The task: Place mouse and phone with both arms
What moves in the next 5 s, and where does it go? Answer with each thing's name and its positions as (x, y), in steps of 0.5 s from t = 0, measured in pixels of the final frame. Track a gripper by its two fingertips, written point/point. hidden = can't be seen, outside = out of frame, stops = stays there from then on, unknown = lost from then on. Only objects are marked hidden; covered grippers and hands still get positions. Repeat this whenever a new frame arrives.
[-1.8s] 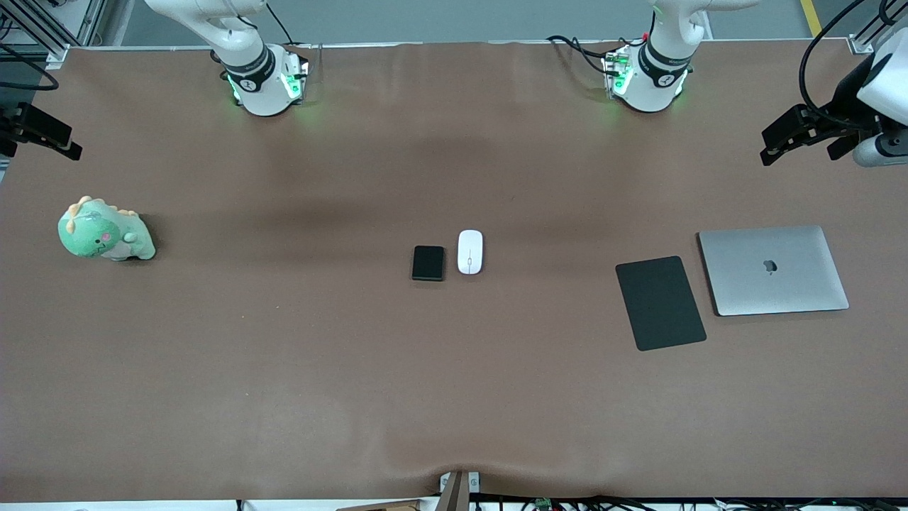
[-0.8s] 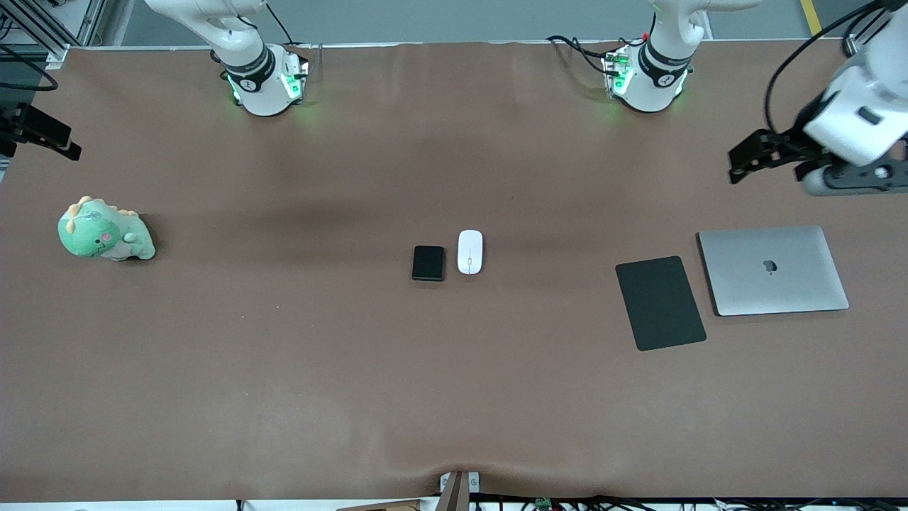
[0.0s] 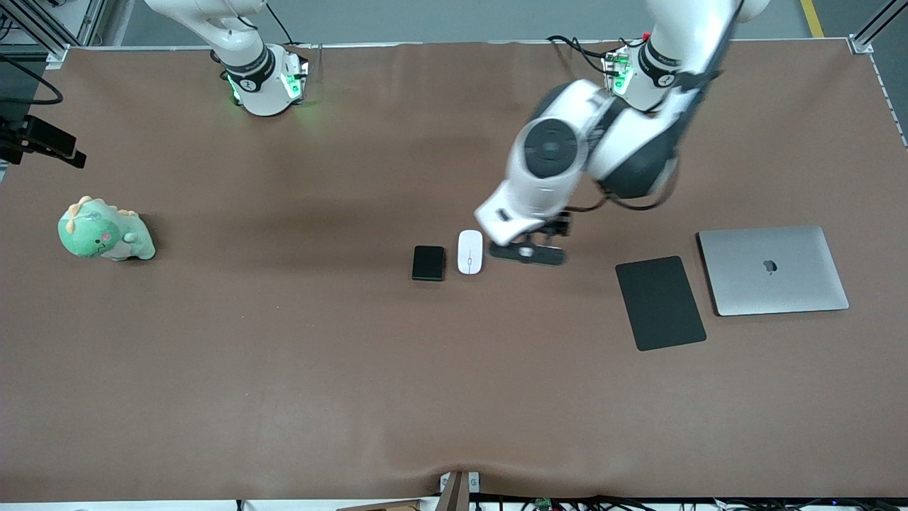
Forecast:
white computer mouse: (470, 251) (470, 251) (470, 251) (470, 251) hidden hidden hidden hidden (660, 302) stops
robot's left gripper: (501, 229)/(546, 235) (447, 236)/(486, 241) (448, 244)/(483, 247) (450, 250)/(482, 251) (456, 252)/(478, 252) (461, 260)/(485, 259) (549, 294)/(576, 293) (633, 308)/(659, 304) (652, 308)/(677, 305) (643, 306)/(673, 302) (639, 312)/(681, 308)
robot's right gripper: (24, 159)/(83, 162) (35, 169)/(92, 173) (57, 187)/(111, 191) (77, 203)/(128, 206) (98, 220)/(146, 223) (138, 239)/(184, 239) (191, 253)/(235, 251) (231, 263)/(274, 261) (293, 270)/(335, 269) (337, 275)/(377, 276) (377, 270)/(416, 272)

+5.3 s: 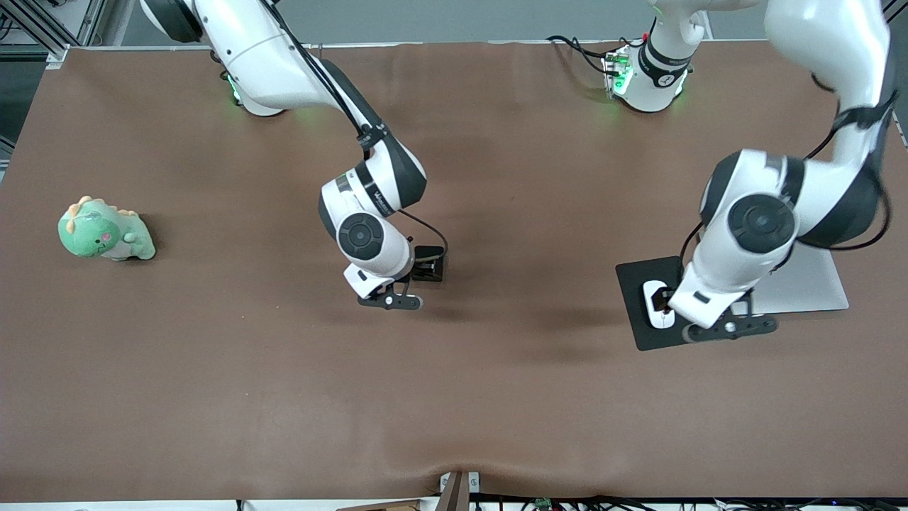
small black phone: (428, 263) (428, 263) (418, 266) (403, 271) (389, 276) (349, 274) (307, 267) (272, 256) (235, 247) (210, 239) (213, 234)
robot's left gripper: (668, 310)/(718, 303) (710, 274)/(769, 271) (746, 241)/(812, 240) (740, 226)/(807, 226) (728, 187)/(788, 190) (747, 174)/(809, 176) (752, 172)/(813, 173) (741, 204)/(799, 204) (749, 202)/(808, 202) (742, 195)/(802, 197) (740, 190)/(800, 192)
robot's right gripper: (395, 270)/(432, 272) (409, 266)/(444, 267) (414, 261)/(448, 261) (411, 264)/(440, 264) (378, 271)/(408, 274) (337, 273)/(367, 277) (293, 265)/(322, 269) (260, 253)/(289, 256) (221, 247)/(248, 248) (195, 237)/(222, 237) (198, 234)/(225, 234)

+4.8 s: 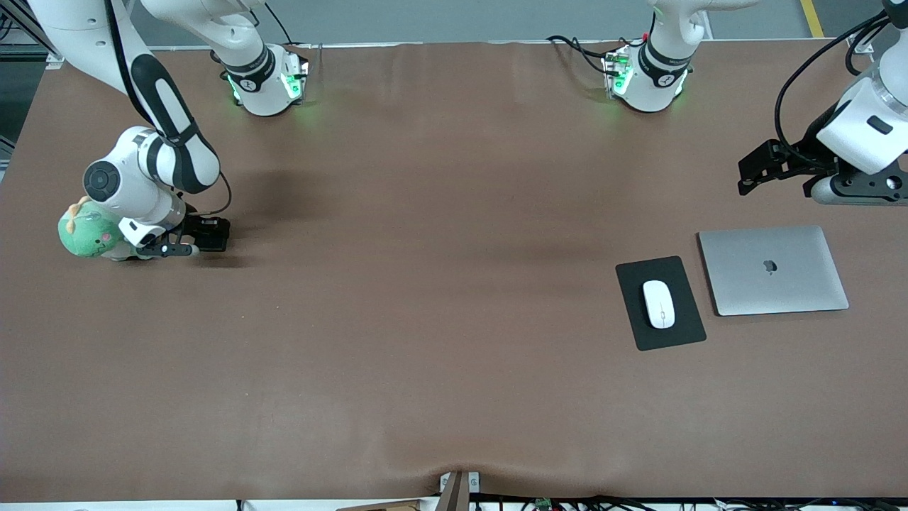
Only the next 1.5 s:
robot's right gripper: (198, 234)/(225, 234) (191, 236)/(225, 236) (166, 266)/(203, 265) (161, 296)/(202, 289)

